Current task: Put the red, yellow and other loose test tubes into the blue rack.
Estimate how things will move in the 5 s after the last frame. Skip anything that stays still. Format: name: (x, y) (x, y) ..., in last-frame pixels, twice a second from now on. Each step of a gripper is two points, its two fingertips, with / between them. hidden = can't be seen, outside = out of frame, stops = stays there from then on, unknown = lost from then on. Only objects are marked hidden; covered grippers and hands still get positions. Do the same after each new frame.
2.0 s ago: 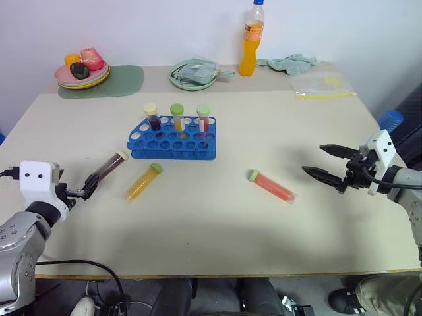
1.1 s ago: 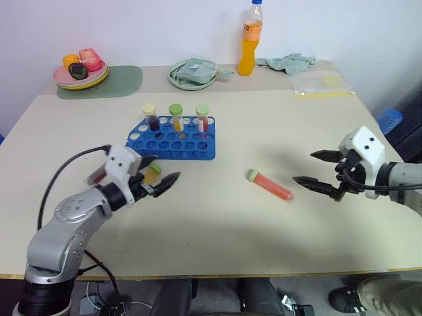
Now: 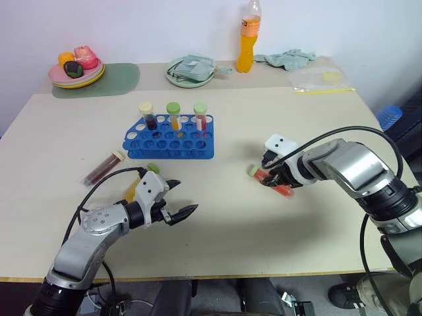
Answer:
red test tube with green cap: (272, 181) (237, 157) (195, 128) (185, 124) (183, 124) (181, 125) (181, 126) (180, 126) (181, 126) stops
yellow test tube with green cap: (140, 182) (137, 183) (133, 184) (132, 185) stops
dark brown test tube with cream cap: (104, 169) (100, 170) (95, 171) (93, 172) (91, 173) stops
left gripper: (181, 182)/(198, 205) (155, 174)/(176, 193) (124, 163)/(147, 177) (118, 161)/(143, 175) (120, 161)/(144, 175) (122, 161)/(146, 175) (121, 163)/(146, 176) (122, 164)/(146, 177) (123, 165)/(147, 177) (134, 169)/(157, 185) (134, 169)/(157, 185)
right gripper: (265, 168)/(260, 182) (235, 146)/(226, 156) (197, 118)/(185, 123) (188, 115)/(176, 120) (186, 117)/(173, 121) (184, 118)/(171, 122) (191, 122)/(170, 133) (195, 121)/(171, 136) (196, 124)/(173, 138) (192, 122)/(172, 138) (188, 124)/(177, 136)

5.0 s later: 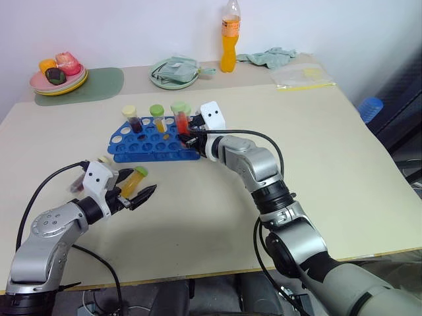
red test tube with green cap: (183, 124) (184, 131) (185, 137) (191, 140) (191, 140) (193, 140) stops
yellow test tube with green cap: (129, 186) (130, 186) (131, 186) (134, 184) (134, 184) (145, 159) (157, 127) (164, 120) (167, 126) (168, 135) (166, 137)
dark brown test tube with cream cap: (90, 174) (91, 174) (92, 173) (96, 171) (96, 171) (100, 169) (104, 167) (103, 167) (103, 167) (102, 168) (100, 169)
left gripper: (134, 169)/(157, 185) (134, 170)/(157, 185) (129, 168)/(152, 183) (119, 165)/(143, 179) (128, 179)/(145, 191) (139, 154)/(154, 160) (149, 124)/(165, 126) (156, 118)/(171, 117) (159, 124)/(174, 123) (157, 131)/(183, 130) (125, 145)/(150, 150)
right gripper: (188, 124)/(177, 136) (191, 135)/(179, 142) (204, 140)/(192, 156) (229, 146)/(217, 174) (228, 164)/(220, 196) (226, 163)/(216, 193) (225, 161)/(211, 188) (225, 160)/(210, 186) (225, 160)/(210, 186) (225, 161)/(209, 186) (221, 164)/(207, 191)

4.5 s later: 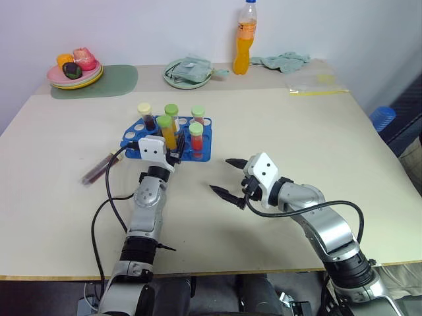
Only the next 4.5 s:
dark brown test tube with cream cap: (102, 168) (100, 169) (98, 170) (93, 172) (103, 117) (133, 124) (142, 128) (144, 132) (141, 137) (142, 137)
left gripper: (157, 131)/(183, 130) (125, 145)/(150, 150) (93, 160)/(116, 171) (91, 162)/(105, 168) (93, 109)/(111, 108) (123, 116)/(139, 116) (132, 118)/(148, 117) (133, 120)/(152, 118) (108, 128)/(141, 133) (83, 137)/(119, 145)
right gripper: (225, 161)/(209, 186) (221, 164)/(207, 191) (217, 167)/(206, 197) (216, 163)/(202, 194) (214, 161)/(200, 192) (217, 157)/(201, 185) (218, 157)/(201, 184) (218, 157)/(201, 184) (247, 154)/(231, 180) (284, 150)/(268, 174)

